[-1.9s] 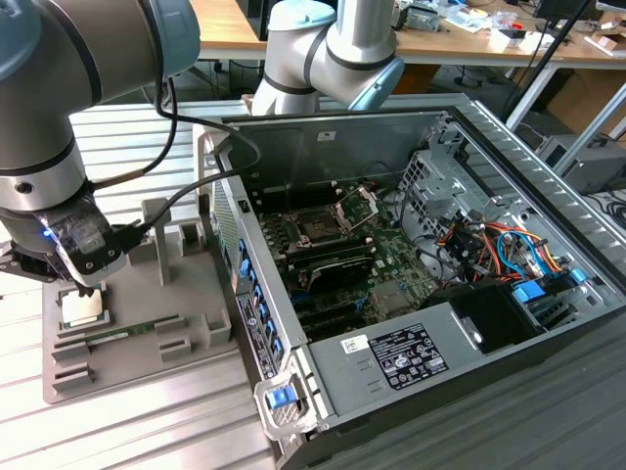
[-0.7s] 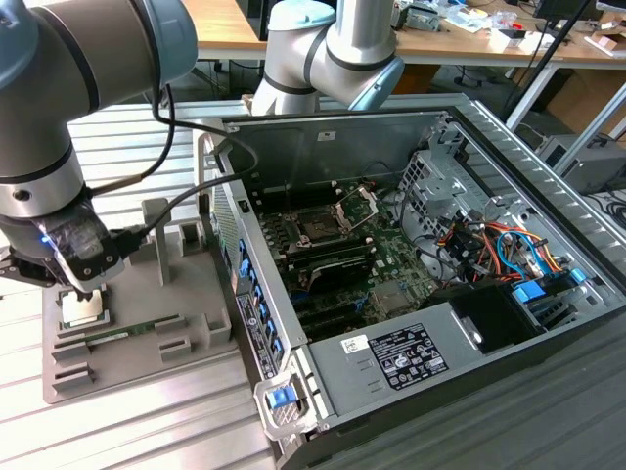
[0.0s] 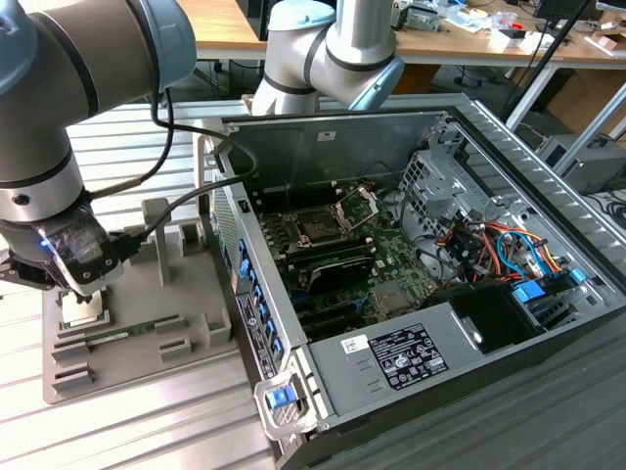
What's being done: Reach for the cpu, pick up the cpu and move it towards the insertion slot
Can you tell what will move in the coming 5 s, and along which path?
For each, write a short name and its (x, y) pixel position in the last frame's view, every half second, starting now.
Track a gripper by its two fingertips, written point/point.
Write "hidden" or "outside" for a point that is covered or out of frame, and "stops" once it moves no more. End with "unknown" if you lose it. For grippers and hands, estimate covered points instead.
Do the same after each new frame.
gripper: (82, 292)/(82, 292) (82, 293)/(81, 293) (81, 294)/(81, 295) (81, 296)/(81, 296) (82, 297)/(81, 297) (81, 298)/(81, 298) (80, 298)/(79, 298) (80, 298)/(80, 299) (80, 299)/(80, 299) (84, 298)/(76, 300) (97, 294)/(61, 302)

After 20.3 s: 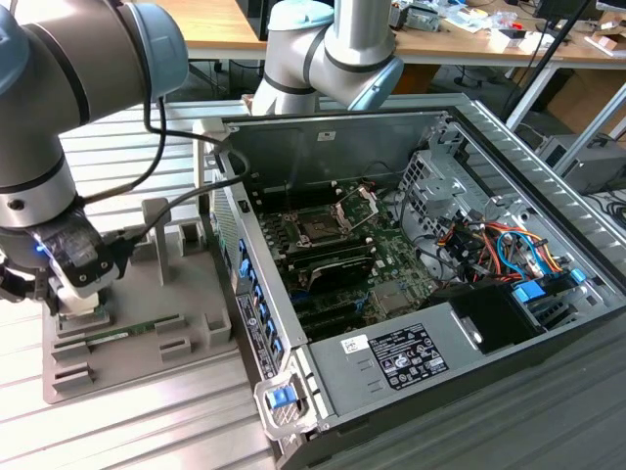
silver square CPU: (78, 299) (77, 297) (75, 293) (72, 287) (72, 285) (70, 283) (69, 280) (67, 277) (66, 274) (64, 271) (62, 268)
gripper: (97, 294)/(56, 304) (96, 293)/(55, 303) (96, 290)/(54, 300) (92, 281)/(49, 291) (92, 280)/(48, 290) (91, 278)/(47, 288) (90, 276)/(46, 286) (89, 273)/(44, 283) (88, 270)/(42, 280) (87, 267)/(41, 277) (86, 264)/(39, 274)

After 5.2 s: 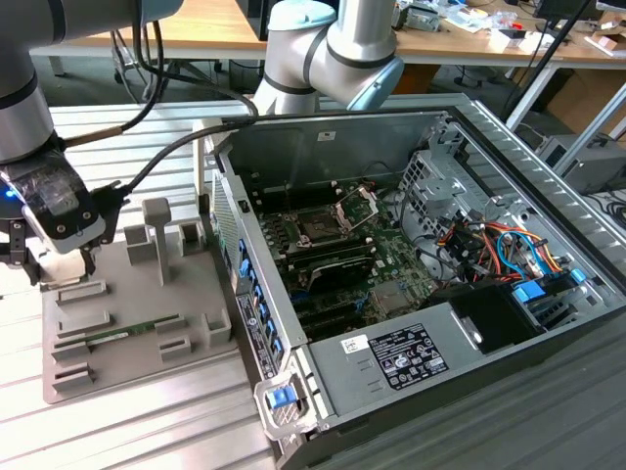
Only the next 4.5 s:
silver square CPU: (62, 266) (60, 262) (58, 258) (55, 253) (53, 248) (51, 244) (49, 240) (47, 237) (45, 233) (43, 230)
gripper: (85, 262)/(38, 272) (84, 259)/(36, 268) (82, 255)/(34, 265) (80, 250)/(31, 260) (79, 246)/(29, 256) (77, 243)/(27, 252) (76, 239)/(25, 249) (75, 236)/(23, 245) (74, 232)/(21, 242) (73, 230)/(20, 239)

